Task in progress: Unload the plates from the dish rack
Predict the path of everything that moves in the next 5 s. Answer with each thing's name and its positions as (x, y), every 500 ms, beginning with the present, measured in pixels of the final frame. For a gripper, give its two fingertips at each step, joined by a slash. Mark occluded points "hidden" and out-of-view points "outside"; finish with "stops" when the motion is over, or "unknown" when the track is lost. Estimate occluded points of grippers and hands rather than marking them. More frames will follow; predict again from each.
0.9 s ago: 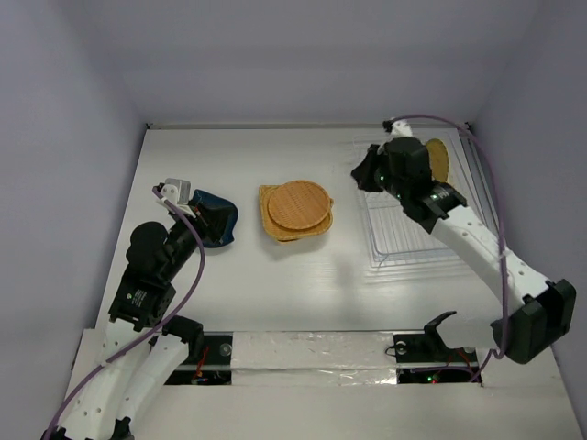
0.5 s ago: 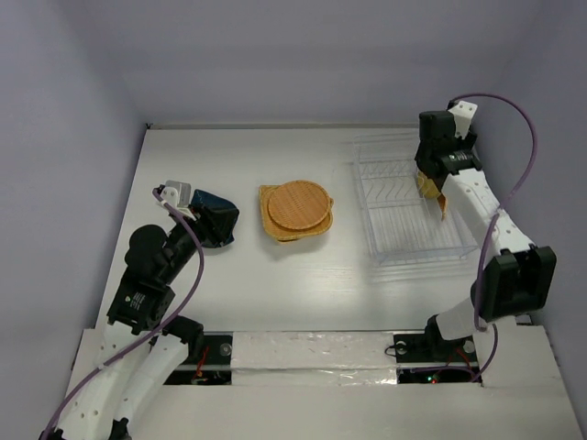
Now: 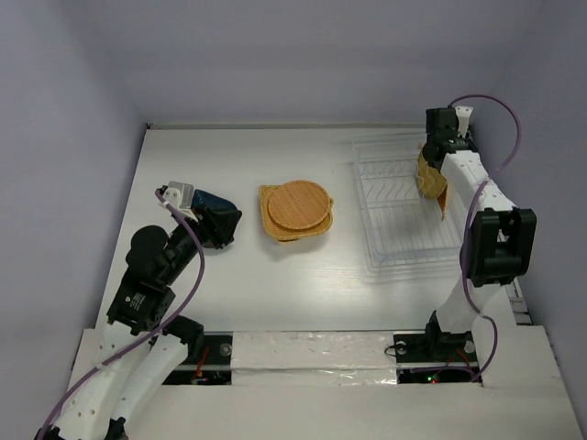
round green-rimmed woven plate: (431, 170) (435, 169) (437, 163) (410, 148) (324, 161) (288, 189) (291, 200) stops
left gripper: (241, 213)/(227, 244) (241, 213)/(227, 244) (241, 213)/(227, 244) (239, 212)/(225, 244) (233, 212)/(220, 243) (238, 212)/(224, 243) (238, 212)/(225, 243) (238, 212)/(225, 243) (237, 212)/(223, 244) (230, 214)/(216, 248) (236, 218)/(219, 253)
right gripper: (425, 160)/(441, 162) (427, 164)/(438, 165) (432, 164)/(438, 165) (412, 155)/(417, 158) (346, 161)/(349, 165) (310, 185)/(313, 189) (311, 196)/(314, 199) (316, 193)/(328, 200) (346, 185)/(358, 192) (399, 185)/(416, 191) (411, 191)/(430, 195)

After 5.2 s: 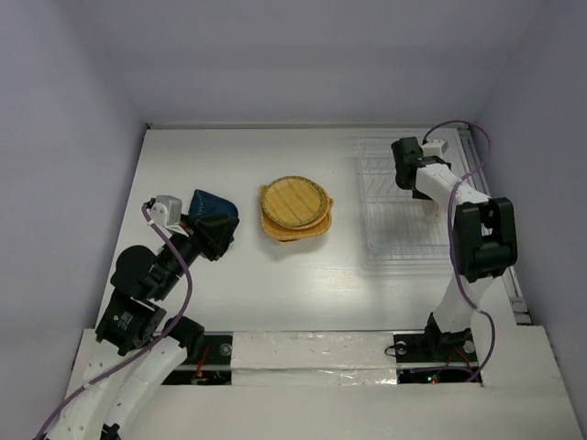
leaf-shaped orange woven plate: (437, 181) (438, 181) (440, 180) (446, 172) (450, 164) (452, 143) (408, 143) (310, 180) (284, 195) (284, 199) (290, 198)
right gripper: (416, 193)/(436, 196) (418, 191)/(438, 192) (421, 190)/(438, 190) (437, 183)/(447, 180) (446, 179)/(453, 176) (448, 163)/(454, 161) (408, 164)/(414, 164) (326, 196)/(330, 198) (303, 211)/(306, 214) (304, 215)/(306, 218) (308, 210)/(318, 213)

